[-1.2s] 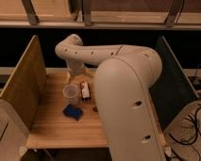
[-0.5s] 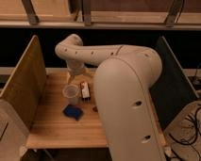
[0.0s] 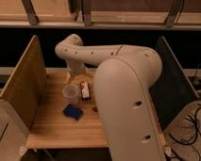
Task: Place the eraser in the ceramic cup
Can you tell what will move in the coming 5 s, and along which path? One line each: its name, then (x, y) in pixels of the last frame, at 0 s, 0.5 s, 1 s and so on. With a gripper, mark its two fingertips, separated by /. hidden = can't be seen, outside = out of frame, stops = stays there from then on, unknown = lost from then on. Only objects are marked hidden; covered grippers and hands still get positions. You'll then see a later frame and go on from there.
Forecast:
black and white eraser: (85, 91) (85, 91) (85, 91) (85, 91) (85, 91) (85, 91) (85, 91) (85, 91) (85, 88) (83, 80) (78, 70)
robot's right gripper: (71, 84)/(90, 78) (71, 83)/(91, 77) (73, 72)/(91, 65) (73, 81)/(91, 74) (73, 81)/(90, 74) (71, 84)/(88, 78) (76, 89)/(92, 84) (76, 91)/(89, 88) (83, 87)/(85, 86) (81, 74)/(82, 74) (74, 61)/(75, 60)

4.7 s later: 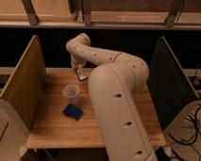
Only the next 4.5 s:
black and white eraser: (80, 73) (76, 69) (72, 70) (70, 75) (70, 81) (69, 85) stops
robot's right gripper: (78, 67)/(79, 67) (72, 59)/(73, 58) (69, 63)/(71, 63) (67, 69)/(68, 68) (66, 74)/(67, 73) (65, 77)/(66, 76) (63, 78)/(65, 78) (62, 79)/(66, 77) (56, 81)/(71, 74) (55, 82)/(73, 73)

